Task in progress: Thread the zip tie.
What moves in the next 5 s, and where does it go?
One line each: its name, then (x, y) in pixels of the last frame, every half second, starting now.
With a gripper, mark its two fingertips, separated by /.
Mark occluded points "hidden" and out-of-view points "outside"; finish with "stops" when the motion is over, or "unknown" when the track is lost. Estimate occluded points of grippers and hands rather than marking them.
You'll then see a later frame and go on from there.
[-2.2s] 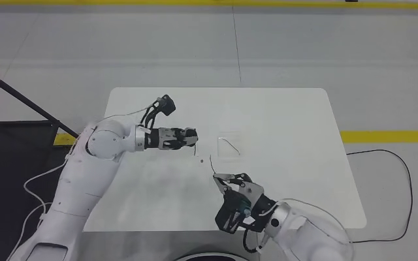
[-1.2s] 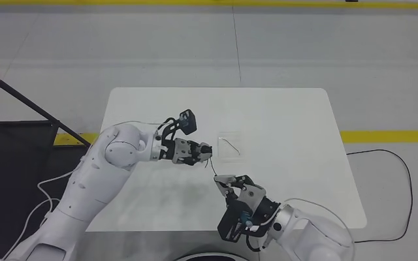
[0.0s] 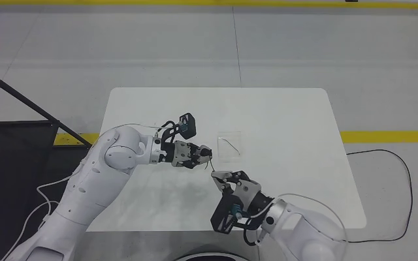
black zip tie: (213, 168) (213, 167) (213, 164) (215, 159) (217, 154) (218, 151) (218, 147) (218, 148) (213, 155) stops
robot's right gripper: (209, 173)/(210, 172) (210, 171)/(210, 171) (212, 167)/(212, 167) (215, 162)/(216, 161) (221, 155)/(221, 155) (222, 151)/(223, 150) (220, 150)/(220, 149) (210, 158)/(211, 157) (204, 166)/(204, 166) (204, 168)/(204, 168) (209, 159)/(209, 159)

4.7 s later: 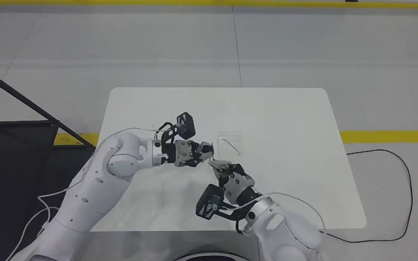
black zip tie: (210, 157) (210, 156) (211, 157) (210, 156) (210, 154) (209, 152) (208, 152) (204, 148) (201, 146) (204, 149) (204, 149)
black zip tie: (213, 157) (213, 155) (217, 149) (217, 148) (212, 151) (209, 153) (209, 151) (203, 149) (199, 145) (202, 149) (202, 149)
robot's left gripper: (213, 152)/(213, 153) (212, 152)/(212, 153) (213, 155)/(213, 155) (213, 153)/(213, 154) (211, 150)/(211, 150) (211, 146)/(211, 147) (212, 148)/(212, 148) (207, 143)/(207, 144) (203, 141)/(203, 142) (206, 144)/(206, 145) (206, 145)/(206, 145)
robot's right gripper: (211, 161)/(211, 161) (210, 156)/(210, 156) (219, 148)/(219, 148) (208, 155)/(208, 155) (203, 161)/(203, 160) (200, 166)/(200, 165) (206, 158)/(206, 158) (199, 182)/(223, 147) (205, 183)/(236, 142) (198, 172)/(218, 142) (200, 162)/(208, 149)

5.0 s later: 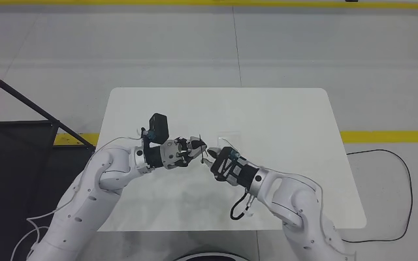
black zip tie: (204, 149) (205, 149) (212, 151) (213, 157) (213, 165) (210, 169) (209, 170) (209, 170) (210, 170) (209, 171) (205, 177)
black zip tie: (202, 149) (202, 150) (200, 158) (202, 167) (204, 177) (201, 180) (200, 180) (202, 180) (204, 180) (203, 177) (196, 162)
robot's left gripper: (206, 145)/(206, 145) (206, 145)/(206, 145) (194, 128)/(202, 162) (184, 127)/(185, 165) (191, 137)/(184, 171) (196, 141)/(186, 166) (202, 149)/(197, 161) (204, 152)/(201, 161) (205, 155)/(203, 161) (203, 157)/(203, 157) (192, 145)/(192, 145)
robot's right gripper: (200, 162)/(208, 149) (204, 155)/(204, 154) (208, 152)/(208, 152) (208, 164)/(208, 164) (209, 169)/(209, 168) (206, 171)/(206, 170) (204, 173)/(204, 172) (205, 173)/(205, 173) (206, 173)/(206, 173) (206, 173)/(206, 173) (204, 182)/(204, 182)

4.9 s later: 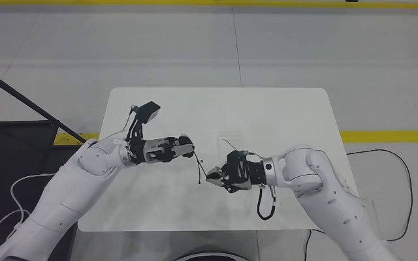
black zip tie: (204, 174) (209, 189) (217, 197) (223, 199) (224, 193) (221, 188) (219, 185) (217, 185) (217, 183) stops
black zip tie: (197, 164) (190, 157) (202, 173) (211, 180) (213, 173) (210, 168) (209, 164) (210, 164) (211, 162) (210, 158) (208, 159)
robot's left gripper: (194, 146)/(194, 146) (184, 138)/(184, 138) (179, 136)/(179, 136) (193, 153)/(193, 154) (207, 158)/(193, 172) (207, 157)/(197, 167) (206, 157)/(202, 161) (208, 157)/(204, 161) (209, 156)/(203, 162) (207, 155)/(196, 163) (208, 155)/(199, 162)
robot's right gripper: (204, 180)/(204, 179) (204, 191)/(204, 191) (209, 201)/(209, 200) (219, 201)/(219, 200) (218, 195)/(217, 194) (215, 188)/(215, 188) (214, 189)/(214, 188) (213, 188)/(213, 188) (214, 187)/(213, 187) (214, 182)/(214, 181) (213, 183)/(213, 182)

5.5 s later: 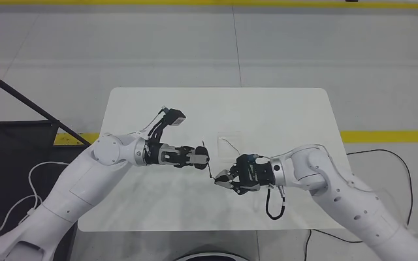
black zip tie: (217, 180) (215, 179) (214, 178) (221, 172) (232, 160) (235, 156) (236, 152) hidden hidden hidden hidden
black zip tie: (207, 159) (204, 155) (202, 153) (210, 149) (226, 140) (232, 138) (228, 138) (228, 138) hidden hidden hidden
robot's left gripper: (209, 158)/(207, 160) (207, 155)/(207, 156) (203, 149)/(203, 149) (204, 147)/(197, 152) (185, 125)/(175, 133) (185, 126)/(176, 134) (186, 125)/(176, 133) (176, 115)/(161, 120) stops
robot's right gripper: (213, 183)/(213, 182) (213, 183)/(213, 182) (213, 184)/(212, 184) (216, 177)/(216, 176) (239, 157)/(239, 157) (238, 161)/(238, 160) (242, 161)/(242, 161) (240, 157)/(240, 156) (242, 157)/(242, 157) (240, 159)/(243, 154) (230, 161)/(242, 146)

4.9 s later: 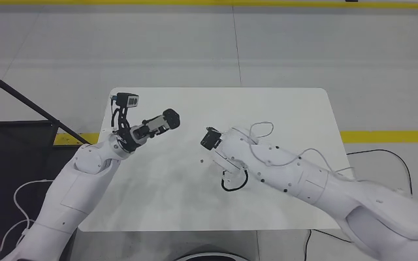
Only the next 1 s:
robot's left gripper: (176, 115)/(161, 119) (174, 112)/(156, 121) (175, 114)/(164, 135)
robot's right gripper: (234, 161)/(243, 149) (226, 157)/(245, 138) (226, 156)/(267, 132)

